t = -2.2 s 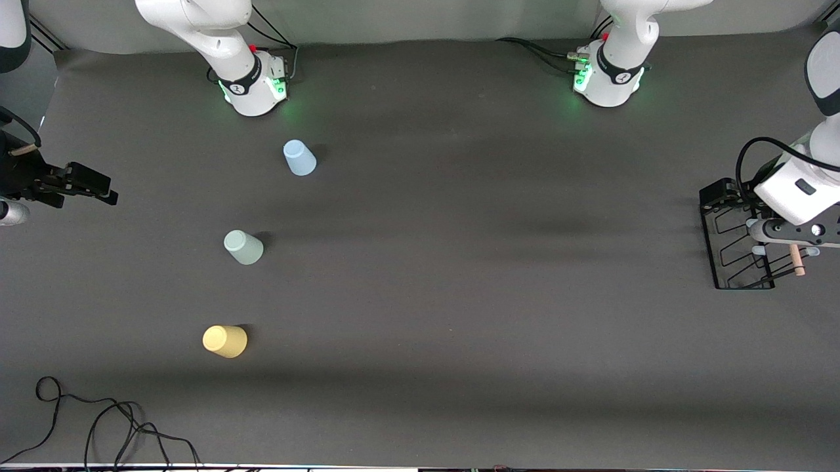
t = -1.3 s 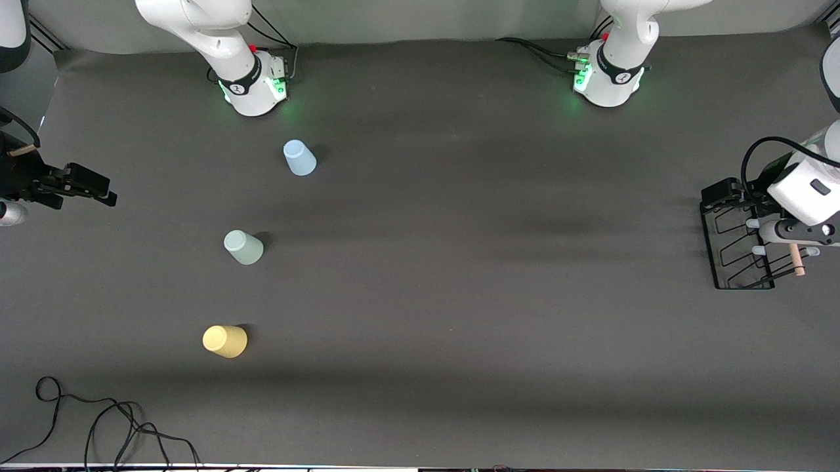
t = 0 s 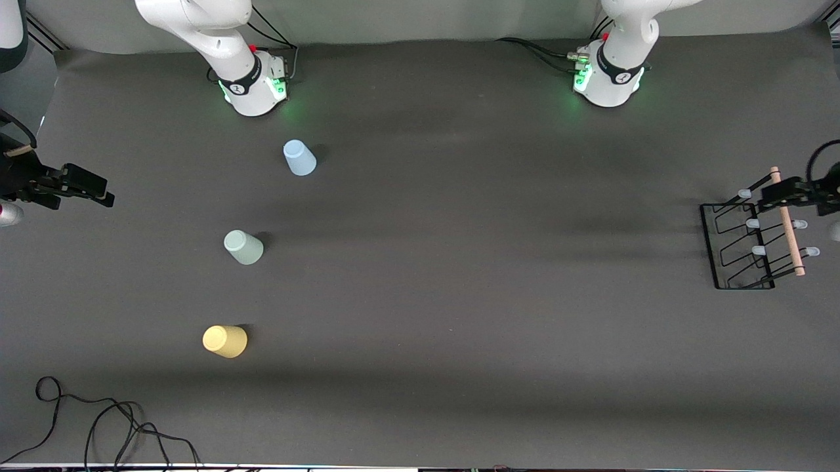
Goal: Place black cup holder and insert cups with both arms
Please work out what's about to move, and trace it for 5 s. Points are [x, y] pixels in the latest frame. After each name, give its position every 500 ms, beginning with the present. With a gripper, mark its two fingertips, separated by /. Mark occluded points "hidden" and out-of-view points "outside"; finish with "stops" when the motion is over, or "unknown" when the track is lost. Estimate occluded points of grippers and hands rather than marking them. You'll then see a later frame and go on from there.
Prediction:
black wire cup holder with wooden handle: [753, 236] [753, 236] [753, 236] [754, 236] [755, 238] [739, 242] [626, 247] [541, 239] [457, 230] [395, 224] [395, 224]
robot's left gripper: [763, 207]/[818, 210] [793, 212]/outside [780, 218]/[823, 225] [775, 220]/[800, 225] [778, 223]/[785, 225] [760, 226]/[767, 228] [631, 239]/[639, 238] [496, 232]/[504, 231] [409, 211]/[416, 211] [380, 206]/[400, 206] [432, 213]/[476, 208]
robot's right gripper: [61, 205]/[111, 202] [63, 205]/[113, 202] [63, 205]/[113, 202] [63, 205]/[113, 202] [63, 205]/[113, 203] [63, 205]/[113, 203] [63, 205]/[113, 203] [73, 204]/[122, 201] [126, 186]/[171, 182] [139, 166]/[181, 162] [182, 207]/[219, 204]

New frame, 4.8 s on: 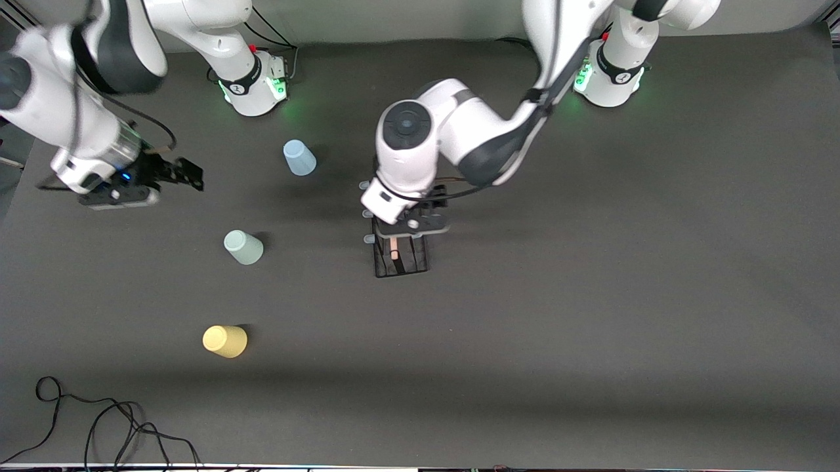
pale green cup: [243, 246] [243, 246] [241, 248] [240, 248] [225, 247] [193, 200] [276, 162] [344, 161] [361, 179] [364, 188] [367, 196]
robot's left gripper: [391, 215]/[428, 210] [518, 202]/[569, 202] [684, 200]/[741, 205] [694, 219]/[746, 221] [702, 207]/[756, 209] [717, 208]/[771, 210] stops
robot's right gripper: [161, 191]/[201, 188] [200, 227]/[235, 225] [216, 245]/[249, 244] [220, 247]/[250, 245] [214, 251]/[238, 250] [169, 199]/[199, 198] [259, 149]/[286, 161] [338, 145]/[358, 162] [348, 169]/[367, 186] [355, 177]/[372, 194] [344, 167]/[371, 193]

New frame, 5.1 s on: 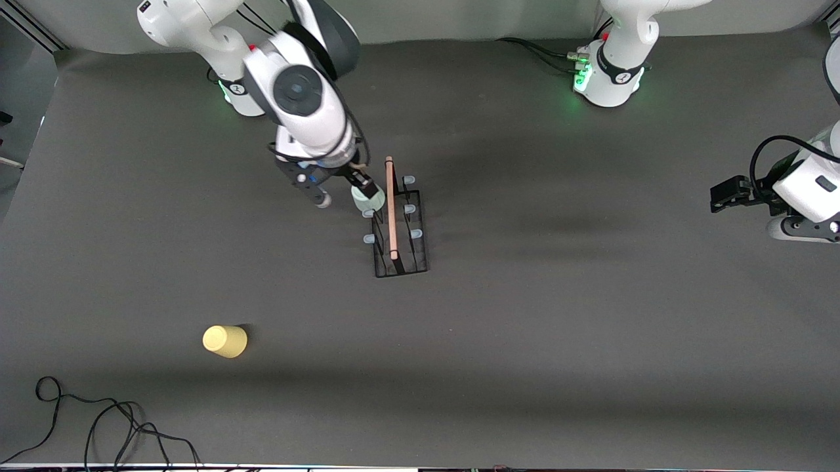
yellow cup: [224, 341] [224, 341] [224, 341] [224, 341] [224, 341] [224, 341] [211, 333] [193, 280] [273, 228] [343, 226] [358, 242]
robot's right gripper: [338, 165]/[366, 192] [237, 203]/[278, 218] [137, 281]/[183, 280] [174, 332]/[215, 328] [189, 339]/[226, 336] [201, 338]/[235, 336] [198, 338]/[224, 335] [154, 272]/[185, 270] [268, 207]/[296, 221] [331, 212]/[354, 229] [344, 231]/[364, 247]

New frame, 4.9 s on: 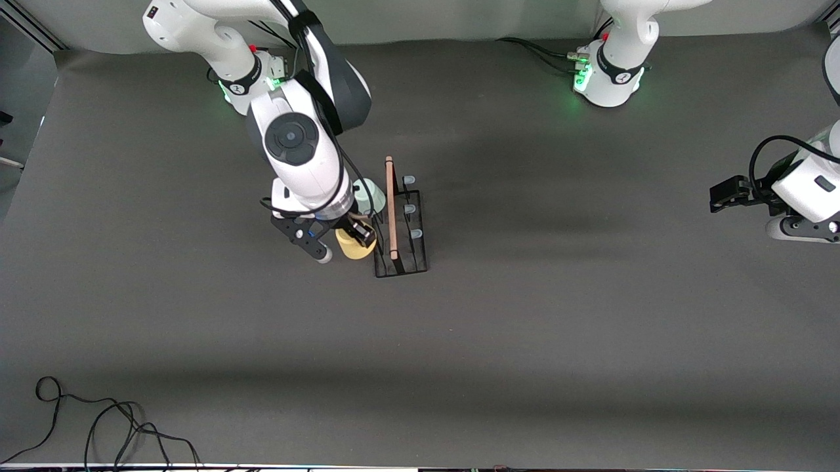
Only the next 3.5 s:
yellow cup: [356, 240] [365, 247] [373, 252] stops
robot's right gripper: [342, 226]/[364, 243] [352, 235]/[372, 251] [359, 240]/[379, 256] [339, 208]/[371, 233] [257, 183]/[299, 202] [153, 194]/[201, 197] [67, 198]/[115, 193] [60, 199]/[111, 194]

